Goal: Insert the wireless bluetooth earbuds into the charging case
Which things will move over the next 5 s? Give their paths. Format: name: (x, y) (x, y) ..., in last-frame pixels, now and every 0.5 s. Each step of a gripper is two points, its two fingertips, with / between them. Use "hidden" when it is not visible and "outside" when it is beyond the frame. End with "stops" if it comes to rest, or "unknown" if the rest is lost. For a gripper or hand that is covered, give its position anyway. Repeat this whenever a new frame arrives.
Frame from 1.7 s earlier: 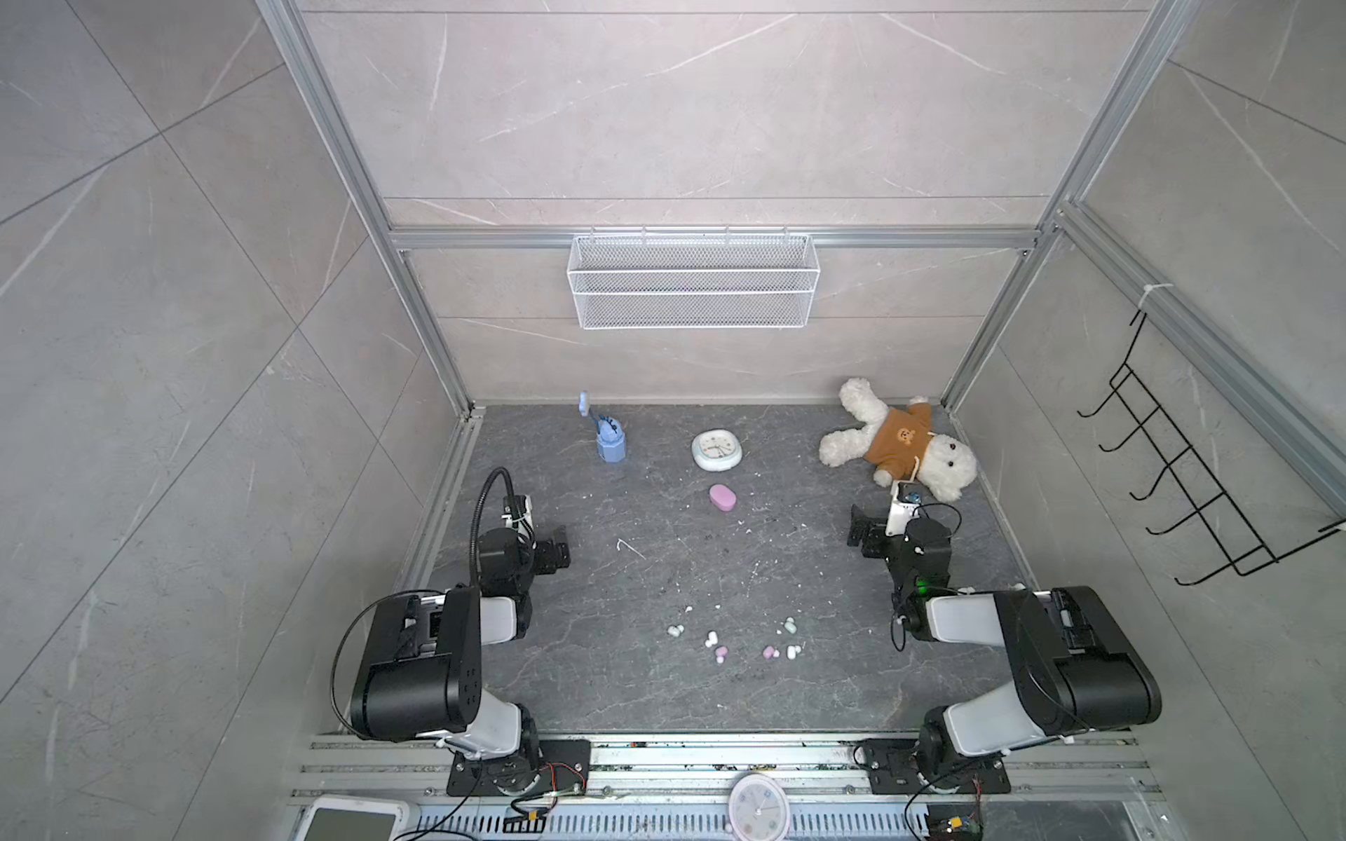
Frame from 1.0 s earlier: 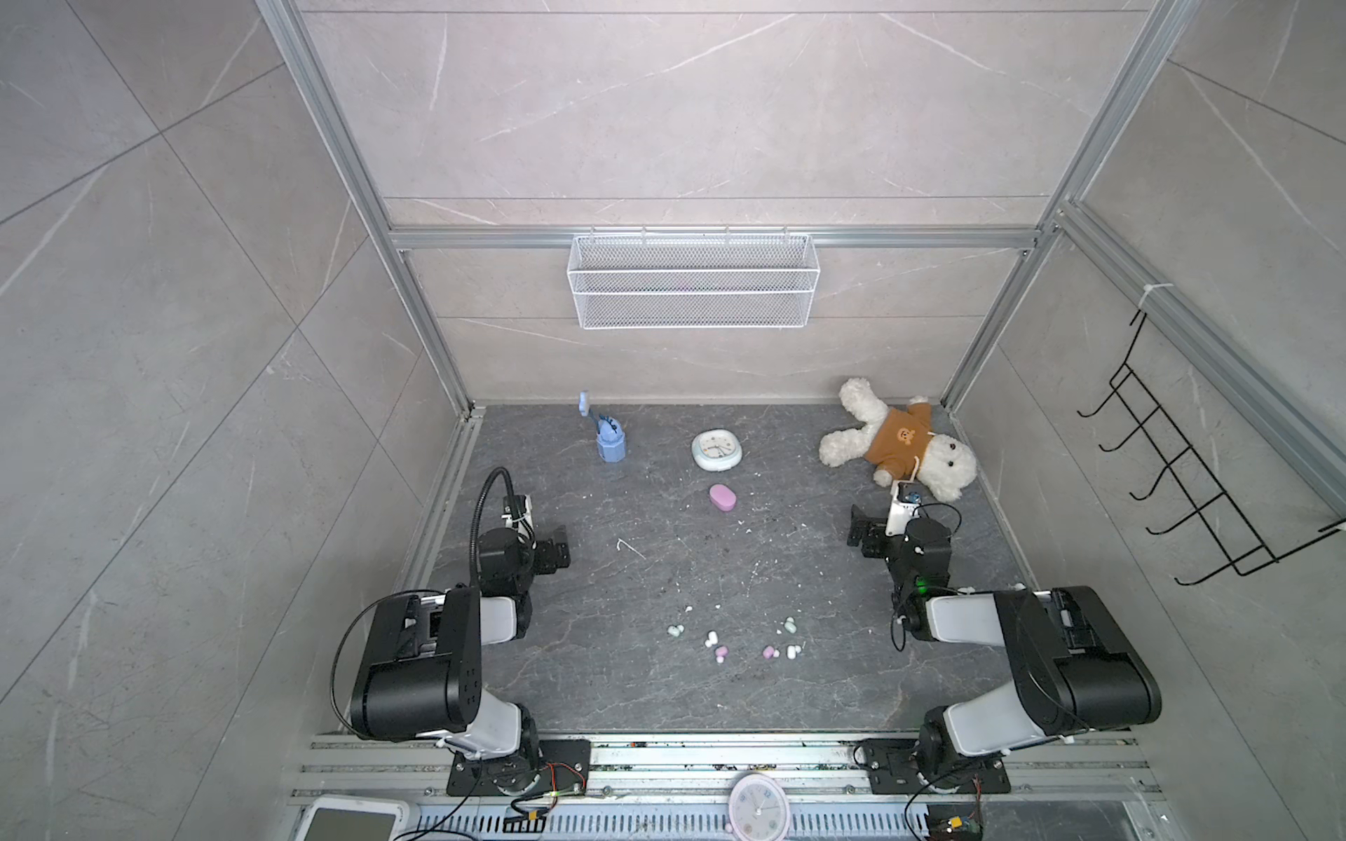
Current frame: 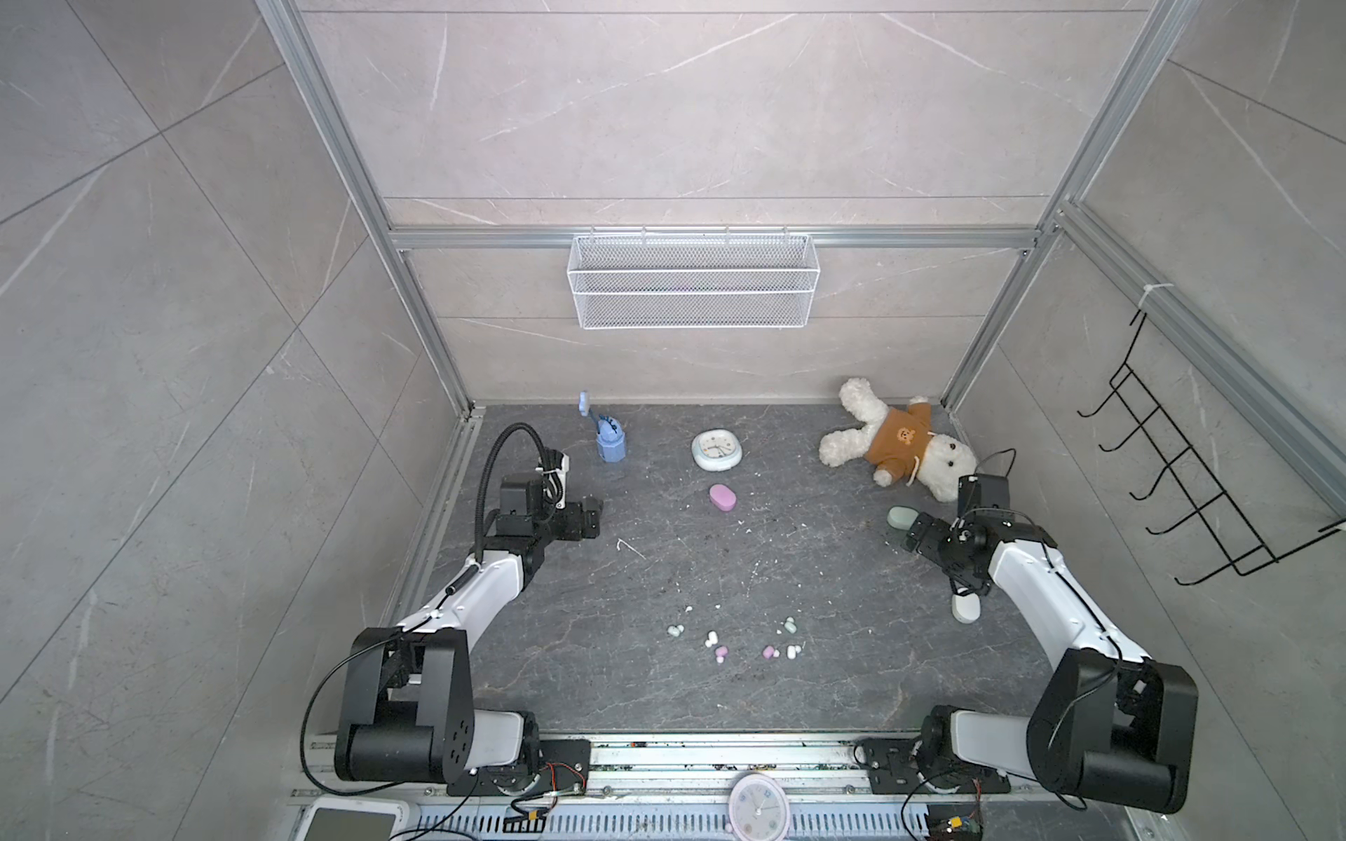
white charging case: (965, 606) (965, 606) (961, 604) (940, 598) (928, 597) (928, 597) (928, 597) (926, 597) (902, 594) (857, 587) (794, 587)
left gripper: (599, 532)/(602, 502) (605, 531)/(610, 501) (610, 530)/(616, 500) (611, 532)/(617, 501) (616, 536)/(624, 505) (623, 539)/(634, 509) (625, 540)/(635, 509) (625, 540)/(635, 510) (637, 554)/(651, 524) (659, 579)/(682, 547) (697, 617)/(731, 591)
right gripper: (906, 547)/(917, 517) (923, 556)/(938, 530) (930, 562)/(949, 538) (902, 556)/(916, 527) (893, 561)/(917, 551) (904, 577)/(952, 604) (905, 585)/(948, 609) (908, 588)/(944, 610) (885, 587)/(917, 606) (840, 583)/(870, 598) (777, 581)/(803, 596)

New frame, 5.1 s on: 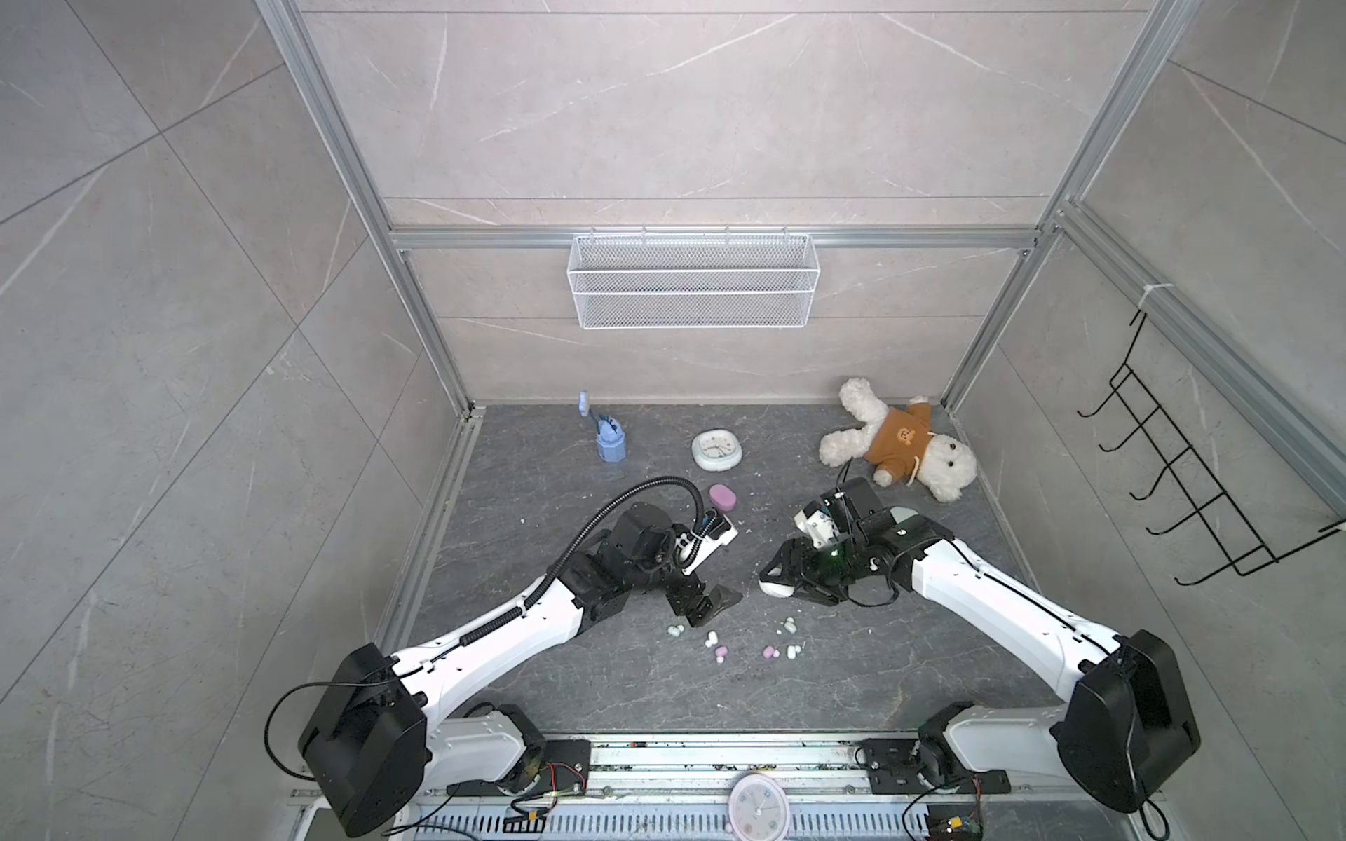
white charging case: (778, 584) (757, 570) stops
left gripper: (704, 622)/(742, 597) (711, 629)/(751, 608) (715, 621)/(753, 602) (720, 613)/(756, 597) (722, 609)/(756, 596) (728, 603)/(753, 595) (738, 595)/(751, 589) (740, 593)/(751, 589) (740, 593)/(751, 589) (749, 600)/(754, 589) (759, 601)/(763, 589)
right gripper: (761, 578)/(787, 593) (742, 563)/(765, 578) (739, 565)/(761, 580) (735, 567)/(757, 582) (734, 569)/(755, 583) (734, 570)/(755, 584) (734, 570)/(755, 584) (734, 570)/(755, 587) (737, 561)/(762, 588) (762, 558)/(792, 577) (778, 581)/(816, 606)

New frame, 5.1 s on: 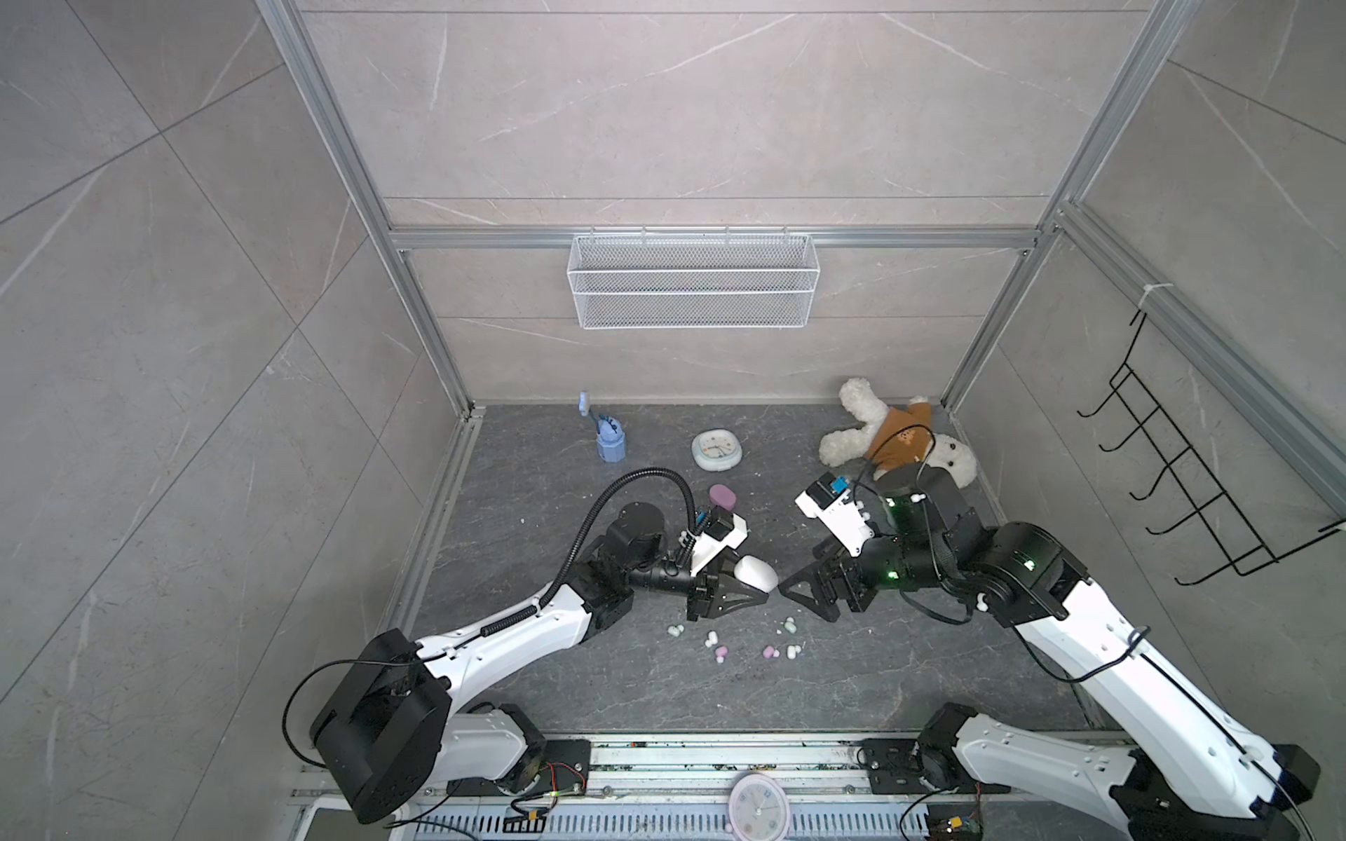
white charging case: (755, 574) (754, 574) (753, 575) (755, 575) (747, 577) (728, 580) (719, 580) (711, 580) stops
left gripper: (761, 601)/(765, 589) (760, 603)/(764, 589) (759, 605)/(763, 590) (761, 610)/(764, 594) (755, 616)/(757, 600) (739, 618)/(741, 603) (731, 617)/(733, 602) (723, 616)/(725, 601) stops
right gripper: (780, 587)/(820, 614) (768, 590)/(807, 617) (767, 584)/(804, 613) (773, 571)/(807, 603) (779, 568)/(813, 604) (784, 589)/(819, 621) (782, 617)/(811, 638) (781, 644)/(803, 655) stops

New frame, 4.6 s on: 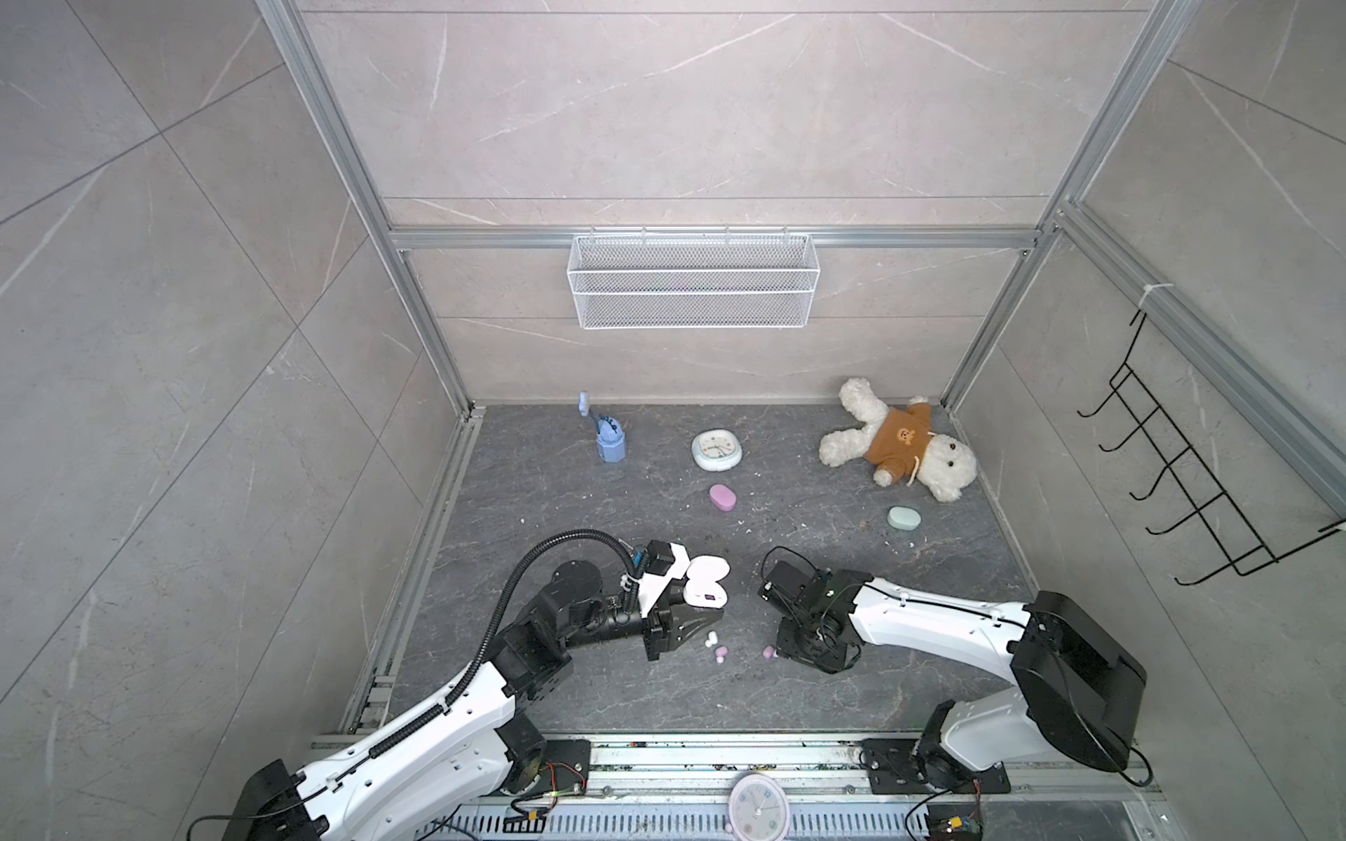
right gripper: (780, 650)/(799, 658) (783, 649)/(801, 658) (786, 648)/(803, 658) (789, 648)/(805, 658) (794, 648)/(811, 658) (803, 644)/(820, 656) (808, 647)/(823, 659) (810, 651)/(824, 662) stops

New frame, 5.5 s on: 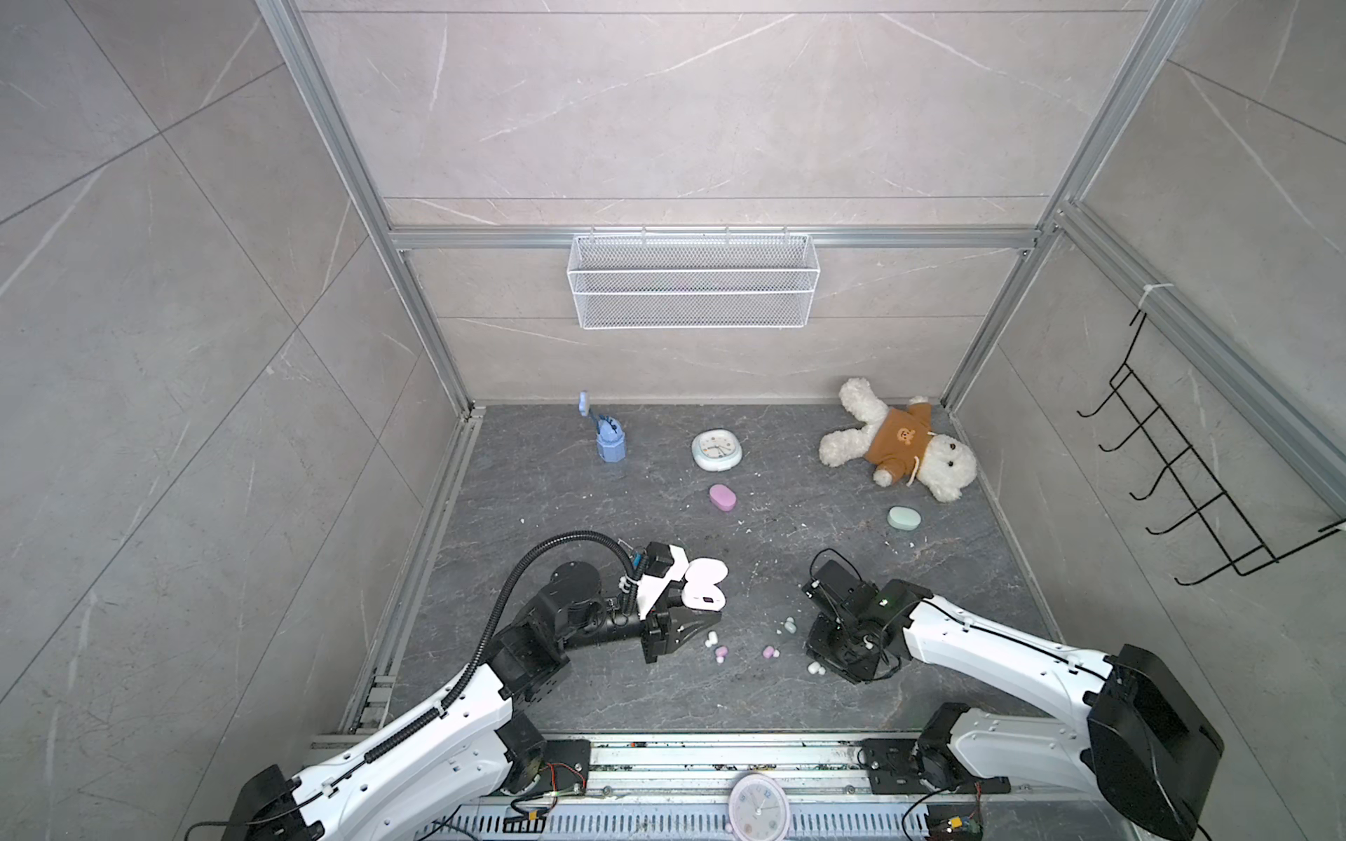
right gripper: (810, 656)/(827, 669) (810, 654)/(827, 666) (812, 666)/(829, 679) (807, 669)/(824, 682) (802, 672)/(819, 685) (791, 663)/(810, 675) (784, 642)/(804, 658) (788, 653)/(808, 666) (794, 665)/(812, 675) (797, 666)/(814, 675) (818, 665)/(833, 675)

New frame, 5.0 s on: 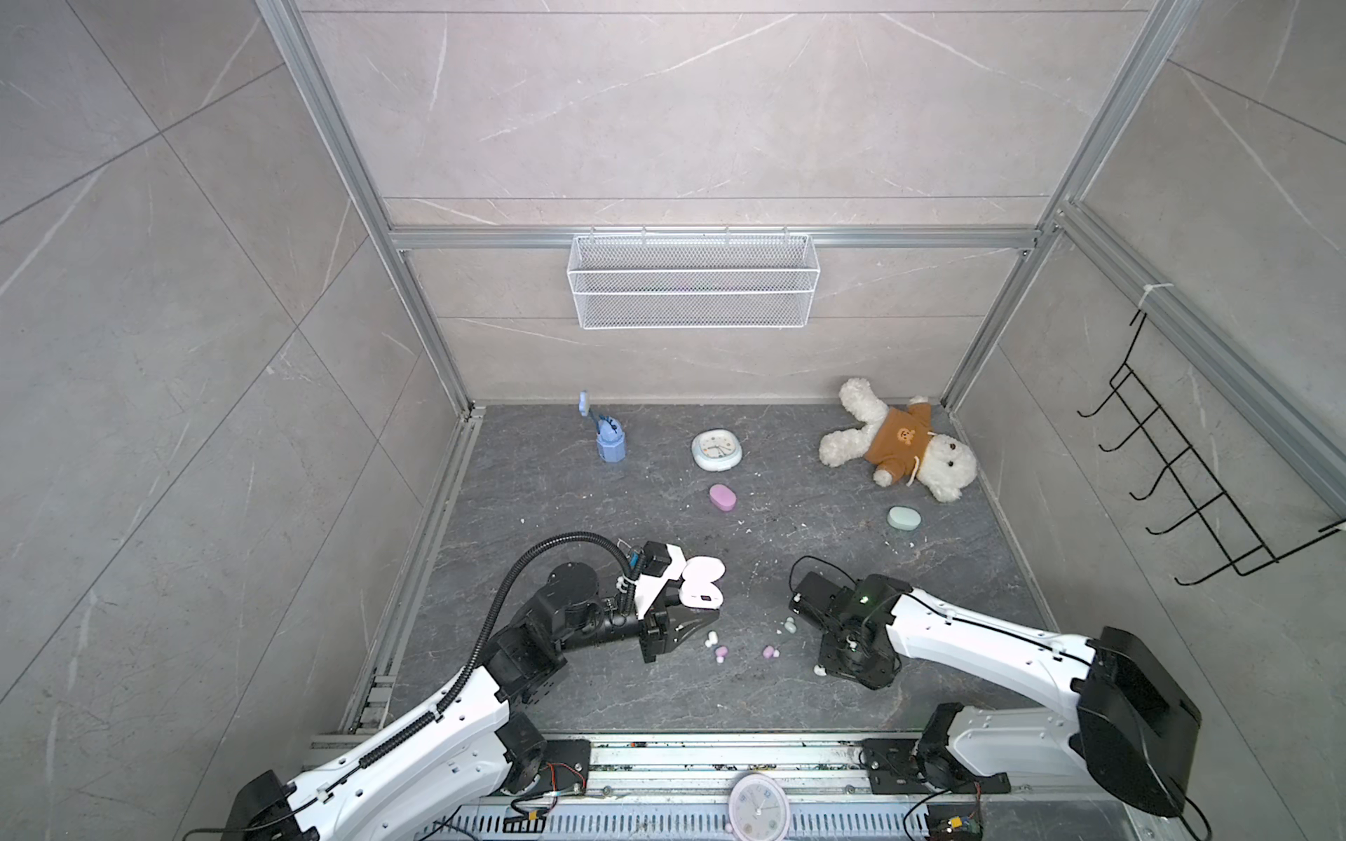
white charging case: (702, 582) (702, 581) (702, 582) (701, 582) (700, 582) (700, 582) (700, 582) (700, 582) (700, 582) (702, 576) (710, 551)
white earbud: (820, 671) (820, 671) (821, 672) (824, 677) (827, 681) (827, 681) (827, 681) (826, 682) (825, 683) (819, 664) (798, 592)
left gripper: (715, 618)/(717, 603) (717, 616)/(719, 602) (715, 616)/(717, 603) (715, 617)/(717, 603) (715, 618)/(717, 603) (715, 618)/(717, 603) (713, 618)/(715, 603) (713, 618)/(715, 603) (713, 618)/(715, 603) (715, 611)/(717, 597) (725, 586)/(727, 573)
right gripper: (820, 664)/(835, 675) (818, 653)/(833, 664) (811, 655)/(830, 666) (817, 662)/(835, 673) (822, 667)/(839, 678) (820, 653)/(839, 667) (820, 667)/(837, 679) (819, 670)/(835, 682) (819, 673)/(834, 684) (813, 656)/(827, 666) (795, 583)/(806, 595)

